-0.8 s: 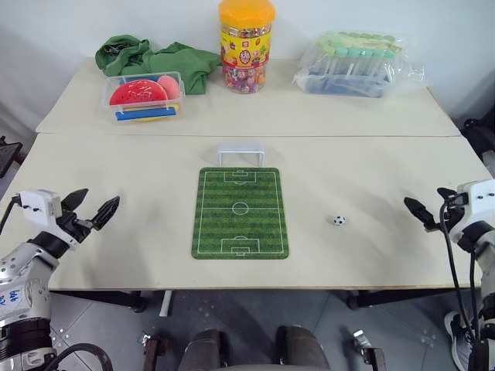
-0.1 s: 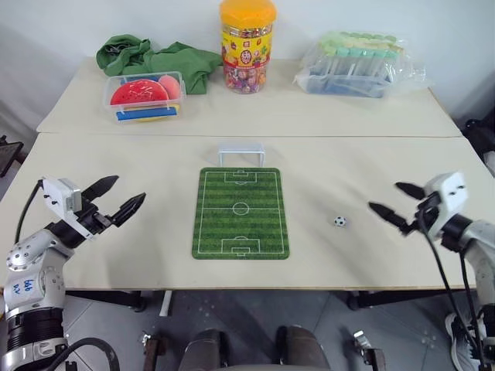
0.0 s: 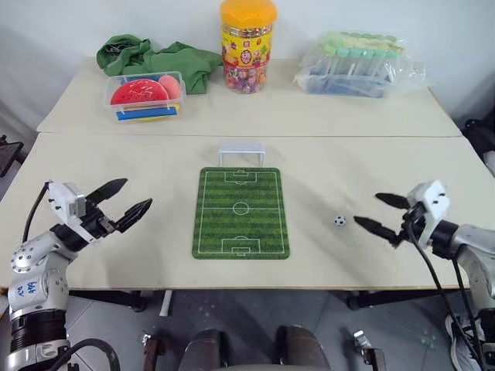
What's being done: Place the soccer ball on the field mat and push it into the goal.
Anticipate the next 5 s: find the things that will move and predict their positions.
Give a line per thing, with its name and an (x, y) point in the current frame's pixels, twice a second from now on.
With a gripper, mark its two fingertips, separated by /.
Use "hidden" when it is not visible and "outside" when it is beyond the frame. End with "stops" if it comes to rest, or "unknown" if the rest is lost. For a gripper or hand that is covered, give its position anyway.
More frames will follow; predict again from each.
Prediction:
small black-and-white soccer ball: (340, 221) (340, 221) (333, 215) (300, 213) (249, 236) (231, 243) (234, 241) (236, 242) (236, 224) (233, 182) (234, 151)
left gripper: (128, 179)/(152, 199) (132, 187)/(156, 208) (133, 195)/(156, 218) (140, 208)/(158, 237) (144, 228)/(157, 261) (138, 232)/(150, 269) (130, 227)/(143, 264) (131, 226)/(144, 263) (131, 220)/(145, 256) (128, 205)/(146, 235) (125, 196)/(145, 220)
right gripper: (353, 217)/(375, 195) (330, 229)/(343, 202) (324, 221)/(330, 205) (290, 218)/(293, 207) (241, 243)/(241, 231) (225, 251)/(223, 238) (228, 255)/(225, 233) (228, 259)/(224, 237) (235, 247)/(233, 237) (252, 191)/(252, 185) (274, 175)/(275, 172)

